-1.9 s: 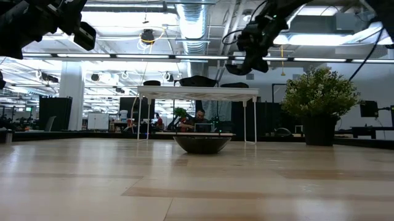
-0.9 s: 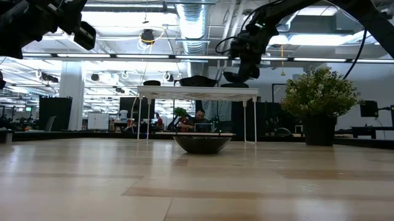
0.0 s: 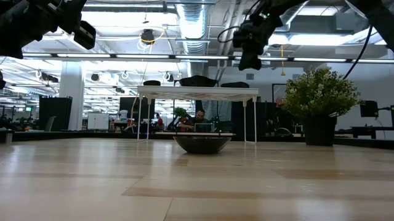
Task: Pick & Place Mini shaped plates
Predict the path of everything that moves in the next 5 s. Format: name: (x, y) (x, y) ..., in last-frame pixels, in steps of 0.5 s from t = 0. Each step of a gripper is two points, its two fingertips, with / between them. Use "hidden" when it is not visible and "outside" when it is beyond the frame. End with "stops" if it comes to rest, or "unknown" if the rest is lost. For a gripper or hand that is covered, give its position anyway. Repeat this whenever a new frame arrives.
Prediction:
dark glossy mini plate: (202, 145) (202, 145) (202, 145) (202, 145) (202, 145) (202, 145) (202, 145) (204, 145) (205, 145) (209, 145) (214, 144)
robot's right gripper: (238, 69)/(238, 71) (245, 36)/(245, 38) (250, 4)/(249, 8) outside/(258, 0) (269, 18)/(267, 23) (262, 46)/(261, 50) (243, 82)/(243, 85) (222, 95)/(223, 98) (221, 132)/(223, 137) (220, 133)/(226, 140) (221, 124)/(226, 130)

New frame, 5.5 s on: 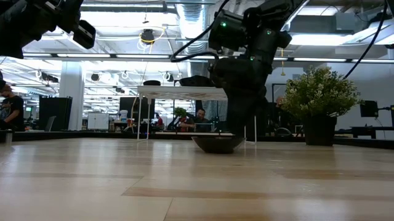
dark glossy mini plate: (218, 144) (220, 144) (222, 144) (217, 144) (212, 144) (207, 143) (203, 143) stops
robot's right gripper: (225, 131)/(229, 134) (225, 139)/(229, 142) (226, 141)/(231, 143) (227, 141)/(232, 144) (217, 136)/(223, 139) (226, 140)/(231, 143) (224, 128)/(230, 132) (231, 124)/(240, 130) (222, 132)/(233, 138) (219, 137)/(230, 143) (218, 143)/(228, 149)

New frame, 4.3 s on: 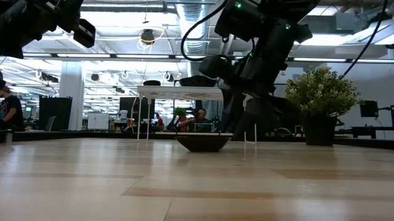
dark glossy mini plate: (203, 143) (203, 143) (203, 143) (204, 143) (200, 144) (181, 117) (164, 79) (162, 44) (174, 16) (207, 14) (231, 37)
robot's right gripper: (219, 132)/(230, 138) (219, 141)/(230, 146) (215, 142)/(224, 147) (218, 143)/(218, 144) (216, 142)/(217, 142) (192, 114)/(192, 114) (177, 83)/(177, 83) (170, 45)/(170, 45) (181, 18)/(181, 18) (211, 17)/(211, 17) (231, 36)/(231, 36)

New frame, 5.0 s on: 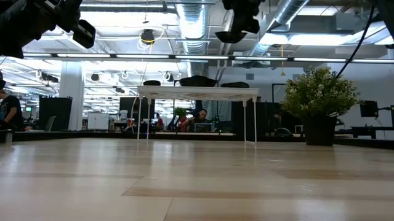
dark glossy mini plate: (231, 37) (237, 42) (237, 54) (236, 67) (235, 76) (233, 80) (234, 81) (235, 82) stops
robot's right gripper: (231, 36)/(231, 36) (236, 42)/(236, 42) (235, 59)/(235, 59) (234, 70)/(234, 70) (232, 74)/(232, 74) (231, 81)/(231, 81) (232, 76)/(232, 76) (237, 80)/(237, 80) (238, 81)/(240, 83) (239, 75)/(241, 77) (240, 54)/(241, 56)

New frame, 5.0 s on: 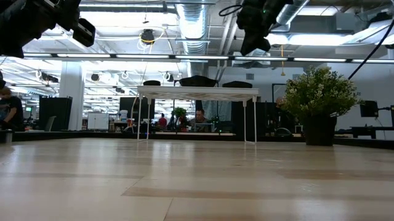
robot's right gripper: (240, 54)/(241, 56) (241, 52)/(242, 54) (237, 48)/(237, 50) (238, 32)/(238, 34) (248, 34)/(249, 36) (267, 28)/(268, 31) (271, 36)/(272, 39) (292, 20)/(292, 25) (313, 18)/(312, 22) (308, 41)/(307, 46) (311, 49)/(309, 53)

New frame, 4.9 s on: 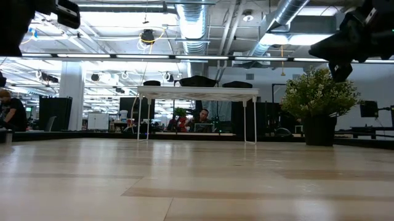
robot's left gripper: outside (78, 3)/outside outside outside outside outside outside outside outside stops

